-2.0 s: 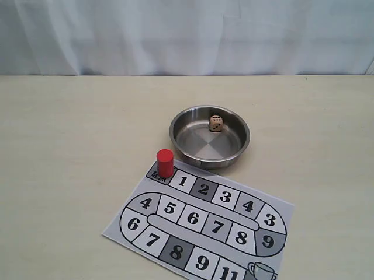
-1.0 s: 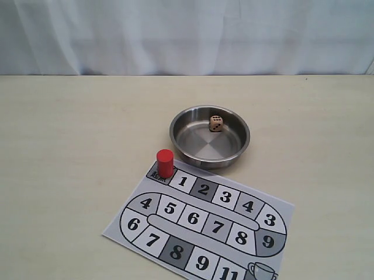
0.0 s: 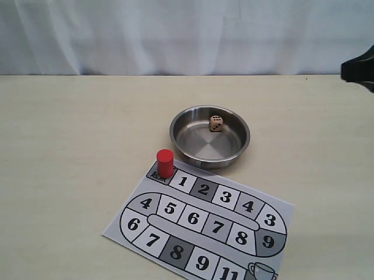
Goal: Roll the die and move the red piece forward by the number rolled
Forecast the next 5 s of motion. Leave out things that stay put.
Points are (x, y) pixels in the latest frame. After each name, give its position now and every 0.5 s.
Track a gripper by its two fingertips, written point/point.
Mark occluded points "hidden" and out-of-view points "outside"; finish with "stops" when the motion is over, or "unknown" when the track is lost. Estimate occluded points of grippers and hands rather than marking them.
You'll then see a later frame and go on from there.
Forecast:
wooden die with black pips: (216, 124) (216, 124) (216, 124) (216, 124) (216, 124) hidden hidden hidden hidden (216, 106) (252, 115)
robot's right gripper: (342, 69)/(366, 67) (271, 95)/(290, 93) (218, 100)/(240, 98) (209, 111)/(230, 110) (208, 120)/(227, 119) (207, 122)/(228, 120) (207, 124)/(228, 123) (205, 122)/(226, 121) (209, 123)/(222, 122) (208, 109)/(222, 109) (242, 113)/(259, 109)

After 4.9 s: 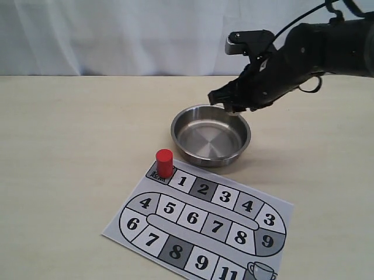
wooden die with black pips: (233, 108) (326, 145) (353, 167) (348, 174) (308, 198) (270, 221) stops
robot's right gripper: (224, 107)/(241, 104) (313, 143)/(333, 137) (343, 167)/(363, 160) (363, 163)/outside (287, 171)/(318, 168) (299, 173)/(333, 167) (333, 185)/(335, 185) (324, 190)/(326, 189) (309, 227)/(310, 226) (296, 247)/(298, 245) (297, 247)/(298, 245)

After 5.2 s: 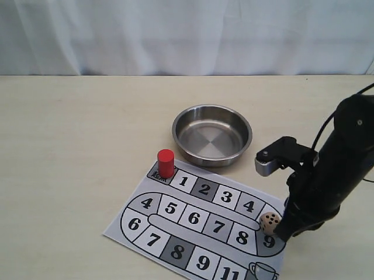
red cylindrical game piece: (166, 163) (166, 163) (166, 163) (166, 163) (166, 163) (166, 163) (166, 164) (166, 163) (165, 160) (172, 160) (178, 161)
robot's right gripper: (291, 232)/(292, 230) (230, 177)/(251, 168) (174, 163)/(195, 150) (147, 164)/(167, 147) (148, 160)/(166, 142) (150, 168)/(167, 150) (150, 168)/(167, 150) (154, 170)/(166, 156) (154, 162)/(167, 148) (169, 159)/(183, 147) (171, 172)/(185, 161)

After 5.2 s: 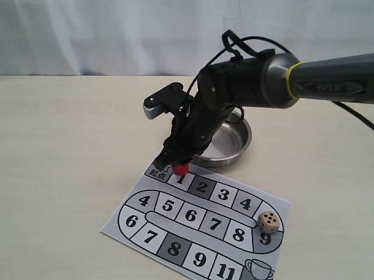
red cylindrical game piece: (181, 161) (191, 168) (202, 175) (208, 175) (219, 177) (228, 177) (236, 177) (247, 182) (261, 189) (276, 202) (277, 205)
robot's right gripper: (171, 165)/(185, 153) (185, 175)/(199, 161) (193, 176)/(208, 164) (195, 179)/(210, 167) (209, 179)/(224, 166) (215, 185)/(230, 174) (223, 175)/(239, 164) (240, 192)/(256, 182) (246, 188)/(264, 179) (269, 196)/(288, 190) (269, 201)/(289, 196)

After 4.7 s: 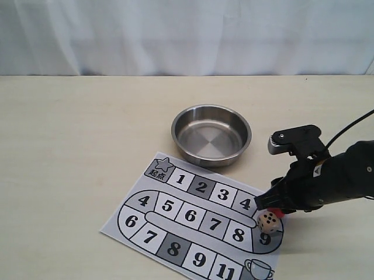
robot's right gripper: (269, 199)/(289, 194) (268, 200)/(288, 196) (267, 201)/(288, 197) (261, 192)/(290, 187) (268, 166)/(277, 165) (310, 158)/(313, 158) (323, 153)/(326, 152) outside outside stops

